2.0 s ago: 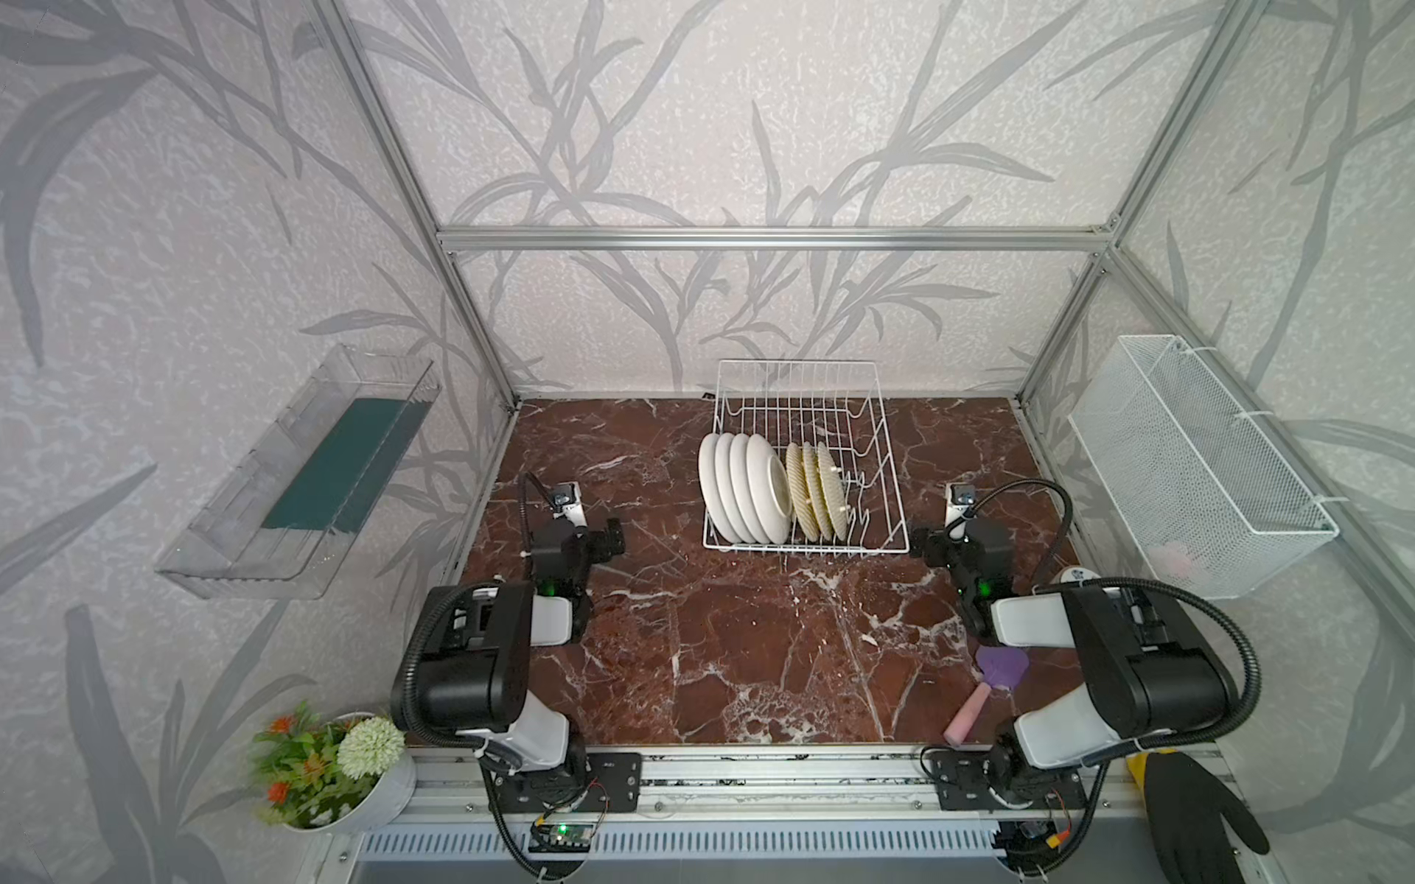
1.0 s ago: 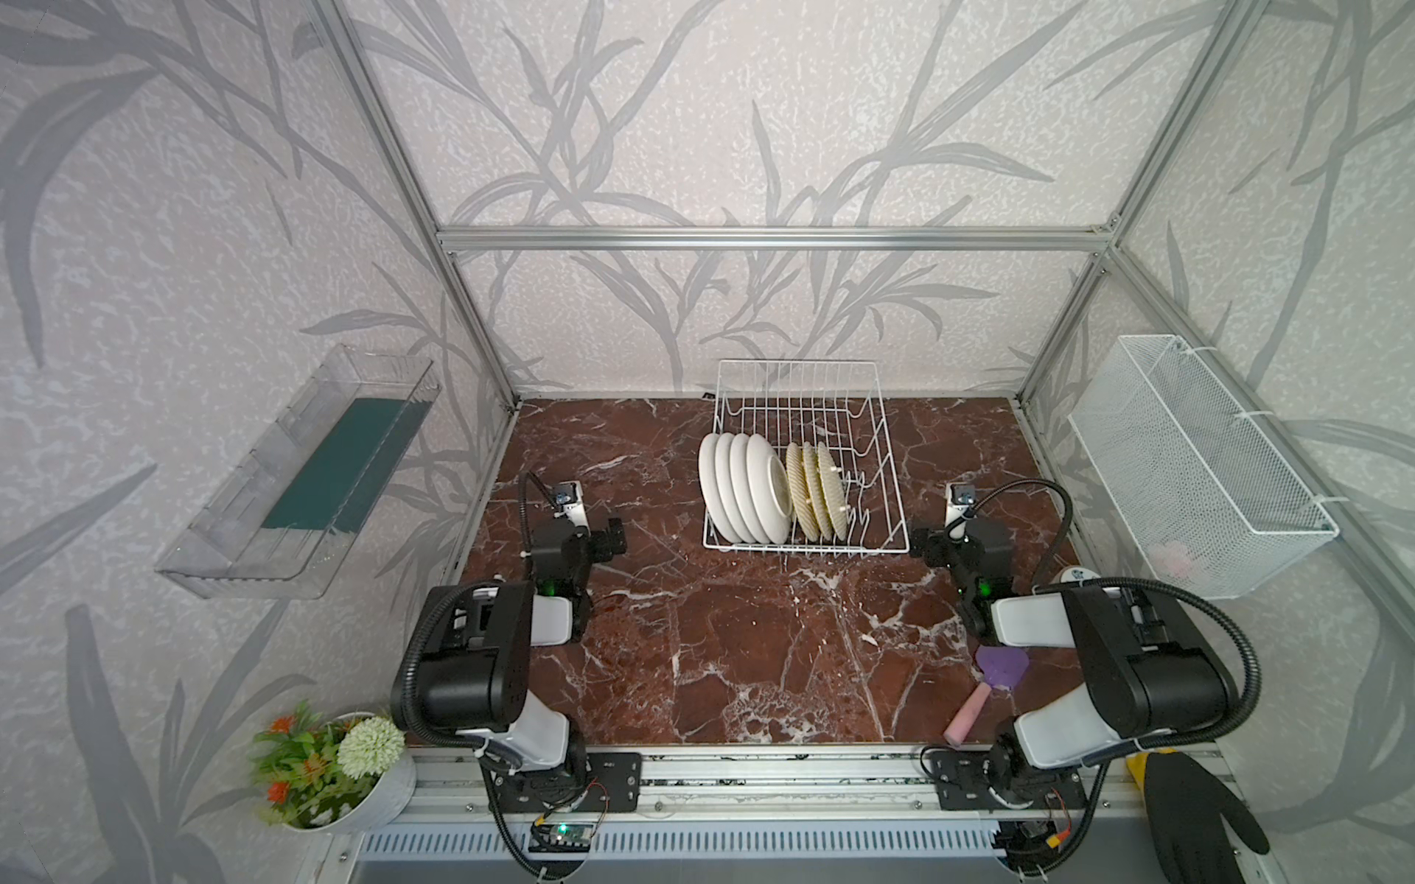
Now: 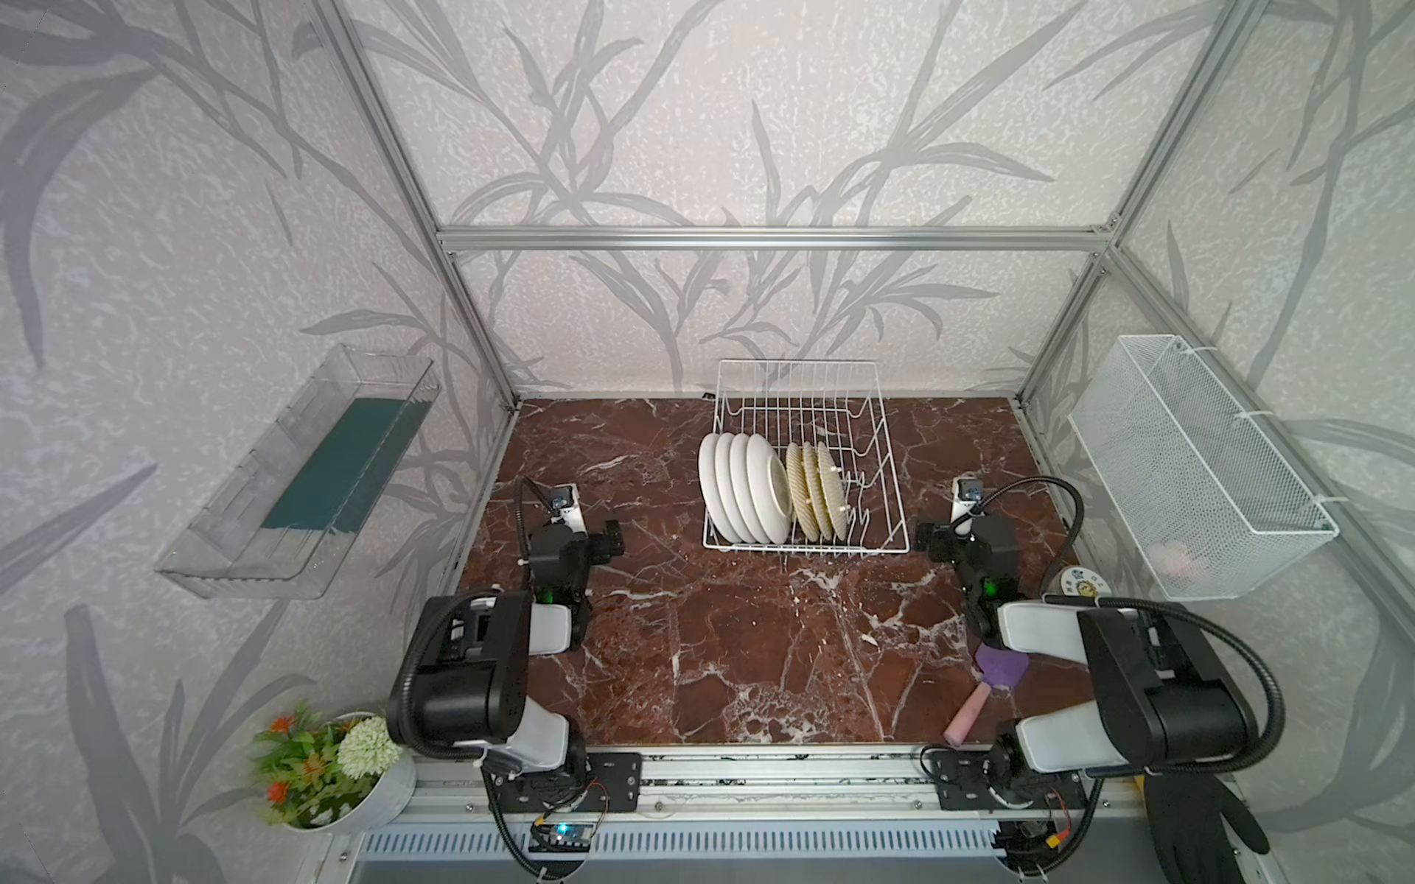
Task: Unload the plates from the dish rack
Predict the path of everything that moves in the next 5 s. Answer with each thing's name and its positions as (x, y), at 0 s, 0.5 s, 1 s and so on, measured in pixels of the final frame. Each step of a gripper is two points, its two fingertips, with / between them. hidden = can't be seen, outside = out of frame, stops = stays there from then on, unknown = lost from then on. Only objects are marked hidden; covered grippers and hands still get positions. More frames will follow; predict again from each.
left gripper: (612, 522)/(615, 541) (607, 442)/(611, 467) (636, 460)/(637, 482) (676, 483)/(674, 503) (694, 468)/(691, 488) (701, 463)/(700, 481) (707, 462)/(707, 477) (711, 462)/(711, 476) (713, 463)/(713, 475) stops
right gripper: (920, 524)/(922, 546) (945, 498)/(941, 522) (929, 489)/(933, 519) (905, 496)/(919, 535) (895, 503)/(914, 542) stops

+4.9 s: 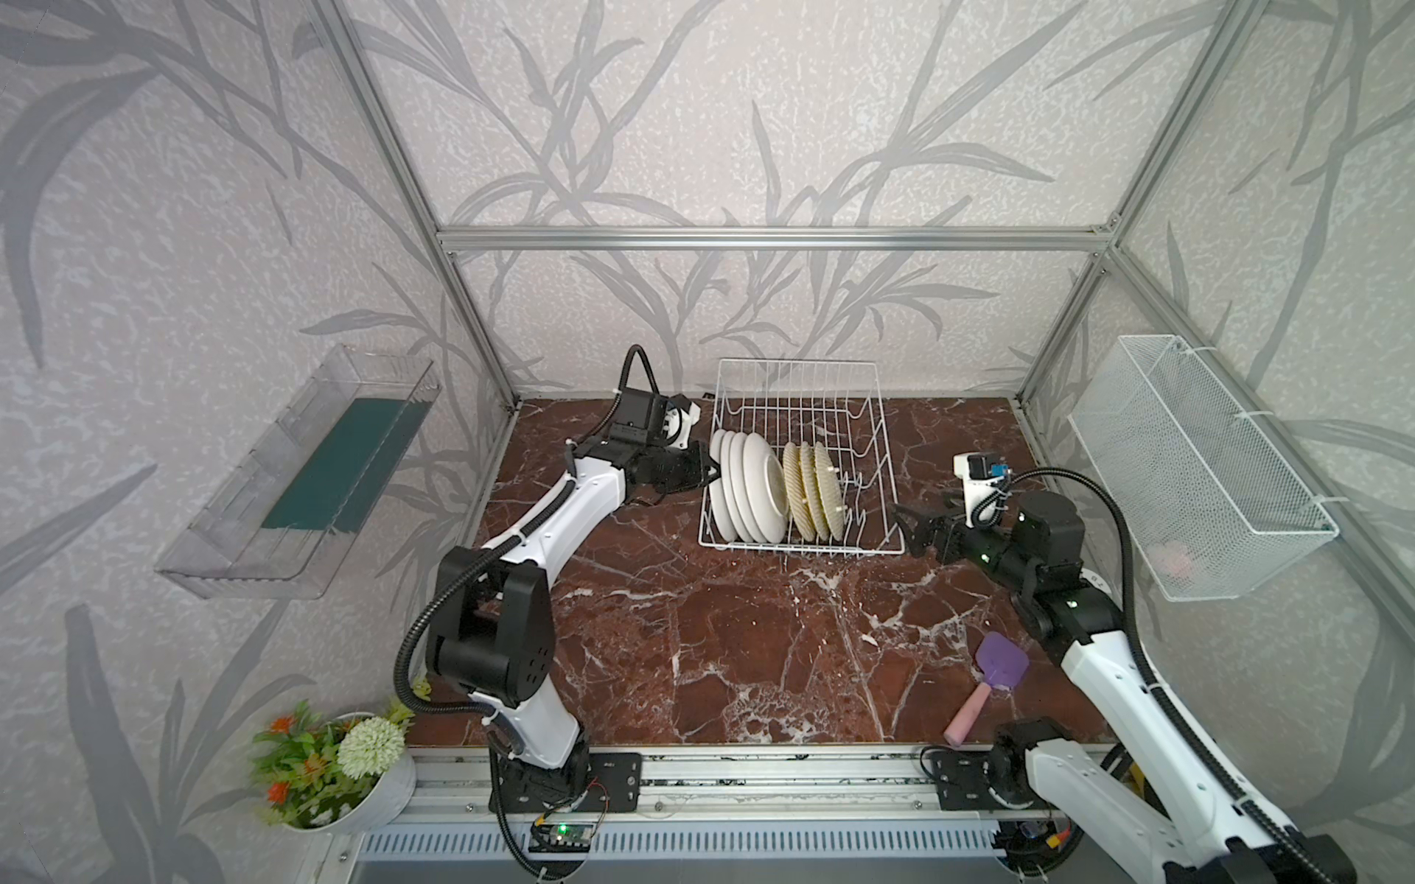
white plate with red characters: (723, 486) (723, 486) (721, 489) (719, 490) (715, 487) (710, 484) (697, 476) (684, 467) (676, 457) (669, 436) (661, 418)
white wire dish rack: (800, 462) (798, 462) (794, 462) (792, 463) (788, 464) (785, 464) (779, 465) stops
left gripper: (721, 466)/(719, 475) (723, 466)/(721, 475) (721, 469)/(718, 478) (719, 470)/(717, 479) (717, 468)/(715, 477) (712, 466)/(710, 475) (699, 459)/(697, 468) (686, 452)/(684, 460) (678, 441)/(676, 450) (671, 421)/(669, 430) (664, 406)/(661, 415)

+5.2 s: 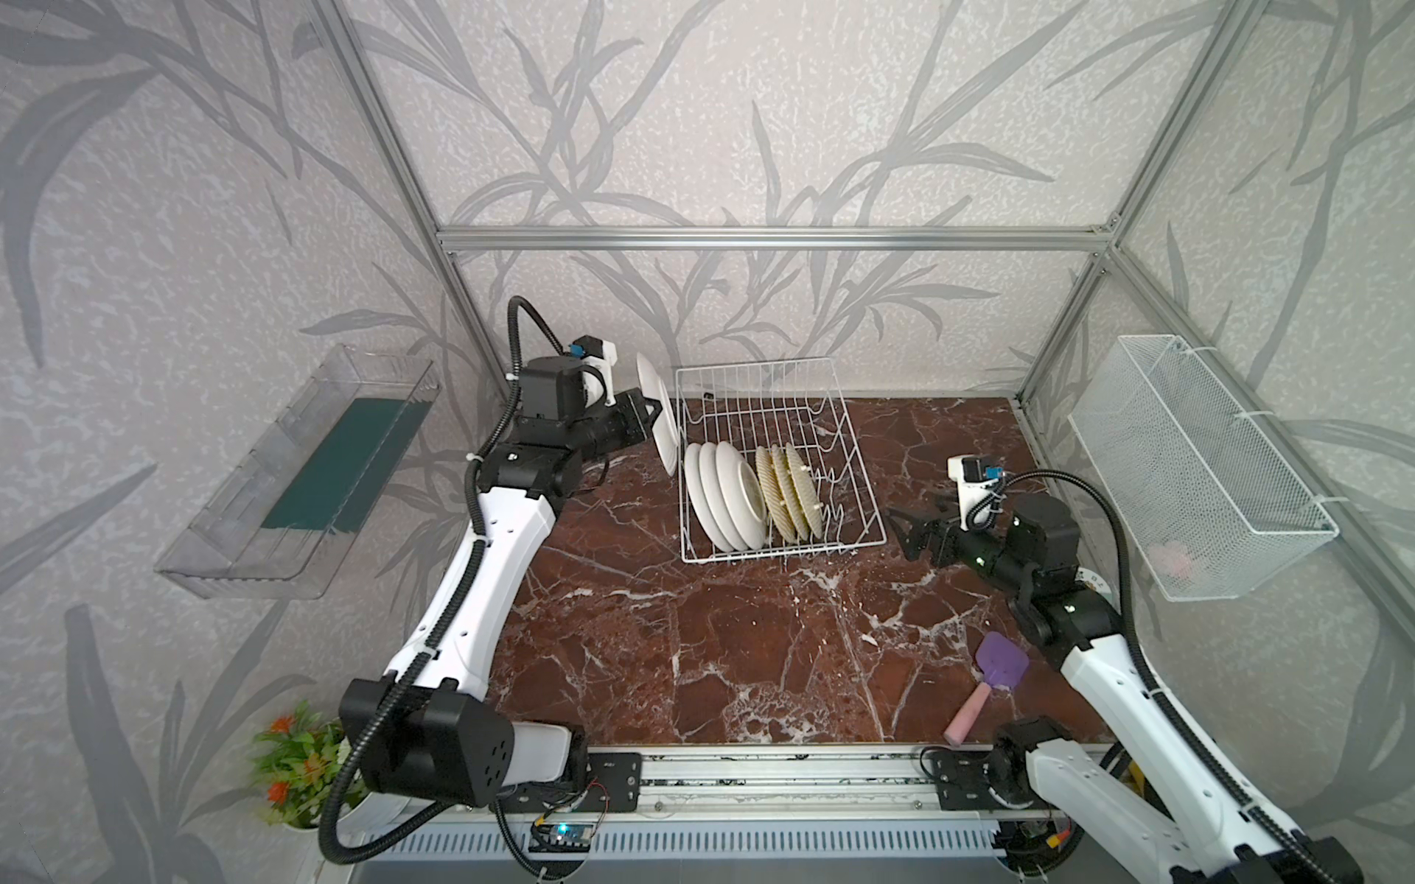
white plate with red characters: (659, 413) (677, 397) (717, 399) (763, 423) (790, 428) (791, 435) (793, 442) (794, 446) (814, 447) (842, 451) (834, 455)
left gripper: (661, 402)/(659, 411) (679, 400)/(681, 408) (713, 418)/(719, 424) (749, 446)/(755, 453) (775, 453)/(779, 462) (779, 465)/(782, 474) (783, 477)/(785, 486) (785, 484)/(787, 494) (773, 482)/(777, 496) (768, 472)/(769, 489) (793, 465)/(783, 477)
right gripper: (887, 511)/(909, 550) (887, 491)/(907, 532) (883, 461)/(901, 502) (870, 426)/(884, 461) (872, 408)/(868, 442) (855, 416)/(855, 444) (837, 424)/(842, 445) (829, 431)/(834, 446) (852, 432)/(856, 443) (878, 429)/(883, 441) (868, 426)/(874, 439)

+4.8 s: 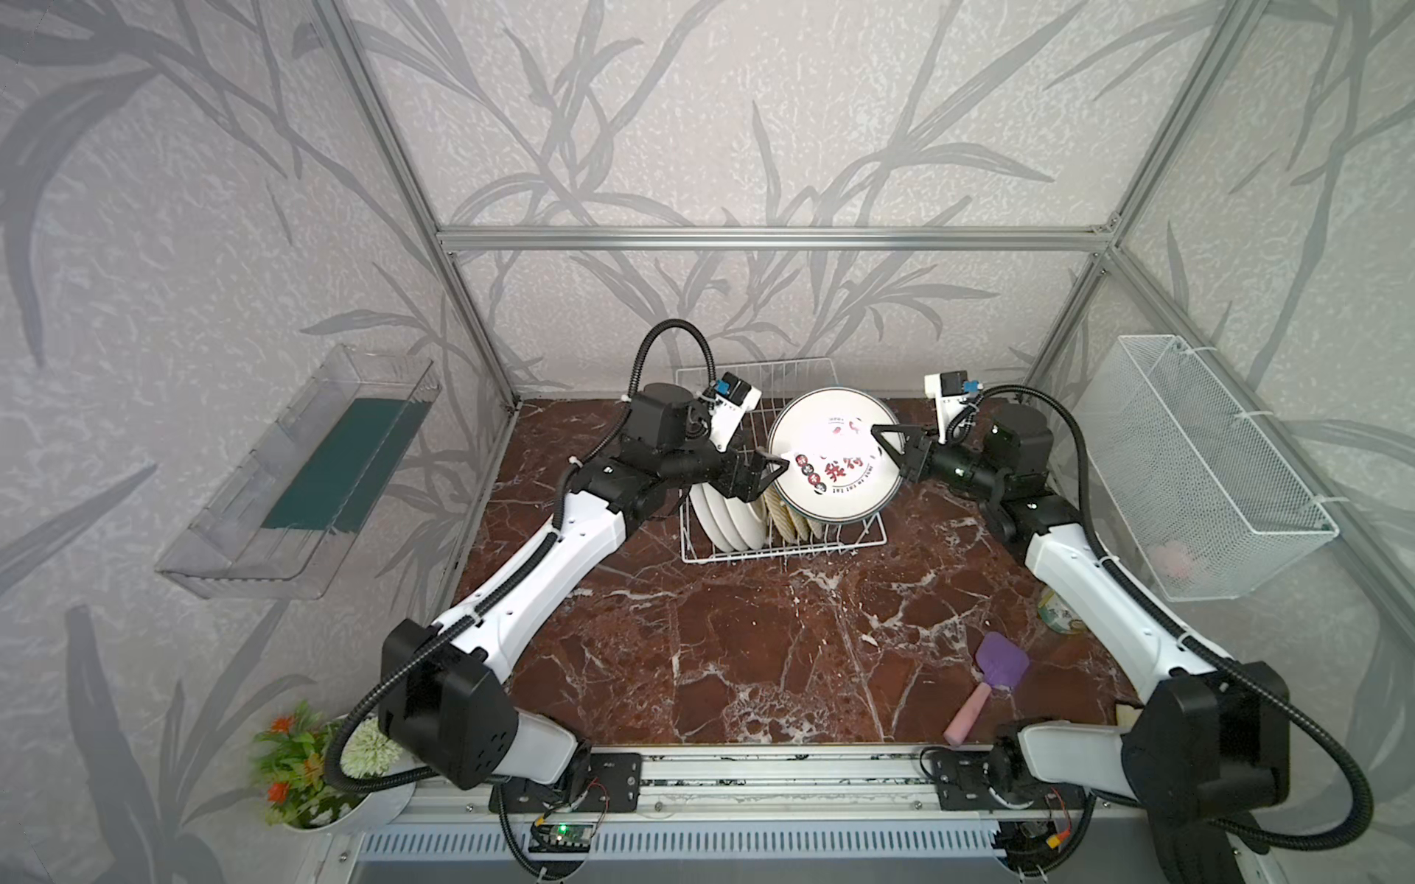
white plate with red characters: (838, 455) (829, 455) (827, 457) (827, 460) (772, 410) (689, 377) (609, 413) (589, 442) (595, 454) (601, 466) (606, 475)
left gripper: (789, 462)/(778, 477) (798, 469)/(789, 477) (788, 461)/(783, 470) (787, 462)/(783, 471) (736, 426)/(732, 436) (659, 403)/(659, 414) (586, 439)/(593, 448) (571, 463)/(576, 472) (577, 471)/(581, 480) (582, 478)/(586, 489) (587, 480)/(593, 492)
right gripper: (871, 427)/(878, 440) (862, 424)/(869, 438) (860, 426)/(867, 438) (847, 429)/(862, 449) (869, 449)/(890, 486) (878, 483)/(905, 529) (871, 515)/(900, 557) stops

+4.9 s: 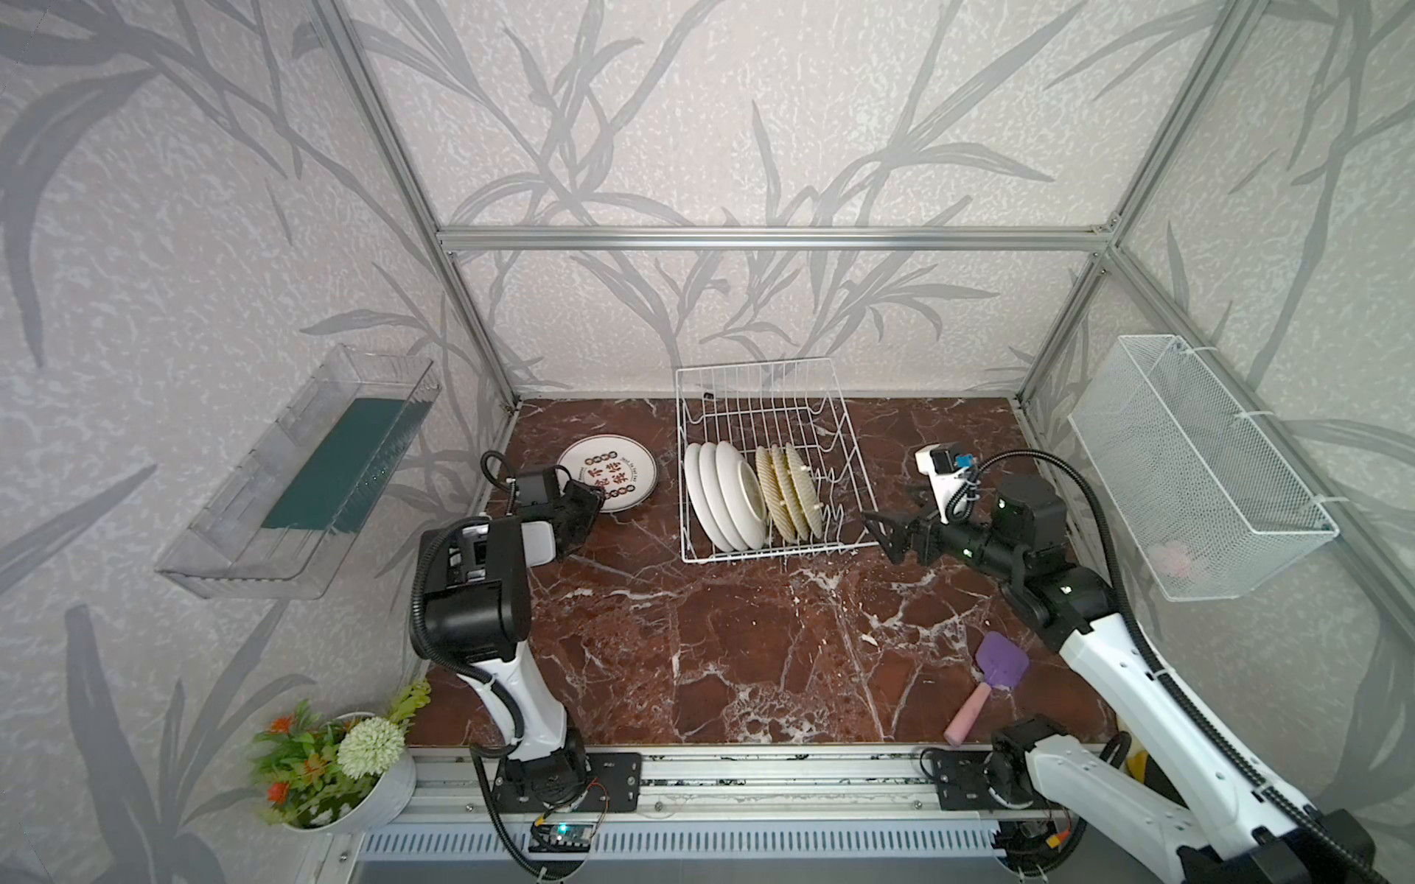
left gripper: (586, 484)/(590, 495) (592, 465)/(601, 480) (599, 445)/(612, 466) (636, 446)/(646, 466) (686, 459)/(687, 477) (695, 468)/(695, 483) (699, 473)/(699, 486) (704, 472)/(703, 484) (713, 471)/(710, 480) stops

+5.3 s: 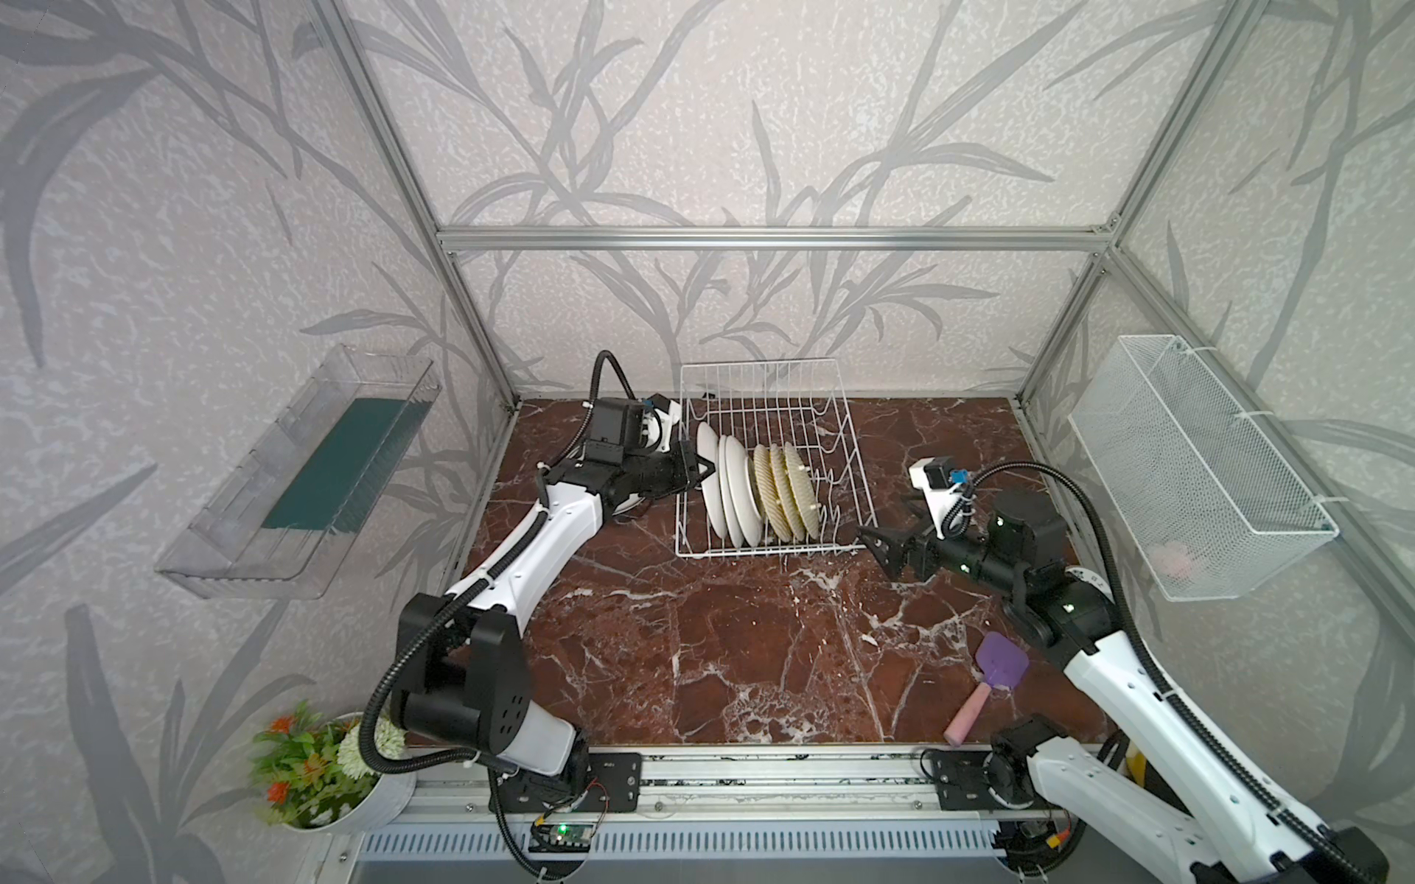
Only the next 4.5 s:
white plate with orange sunburst: (712, 480) (708, 474) (700, 460) (688, 448) (678, 439) (670, 417) (675, 394) (730, 400) (772, 412) (790, 424)
left gripper: (714, 464)/(712, 473) (712, 459)/(708, 468) (702, 446)/(700, 455) (691, 435)/(688, 444) (682, 427)/(678, 436) (675, 410)/(672, 419) (679, 397)/(678, 405) (721, 424)/(728, 431) (754, 442)/(760, 449) (775, 455)/(779, 464)
right gripper: (858, 528)/(891, 575) (858, 530)/(891, 576) (858, 530)/(891, 577) (857, 530)/(890, 577) (856, 530)/(889, 577) (855, 525)/(888, 570) (854, 508)/(886, 552) (860, 463)/(883, 506) (862, 417)/(871, 451) (833, 394)/(843, 421)

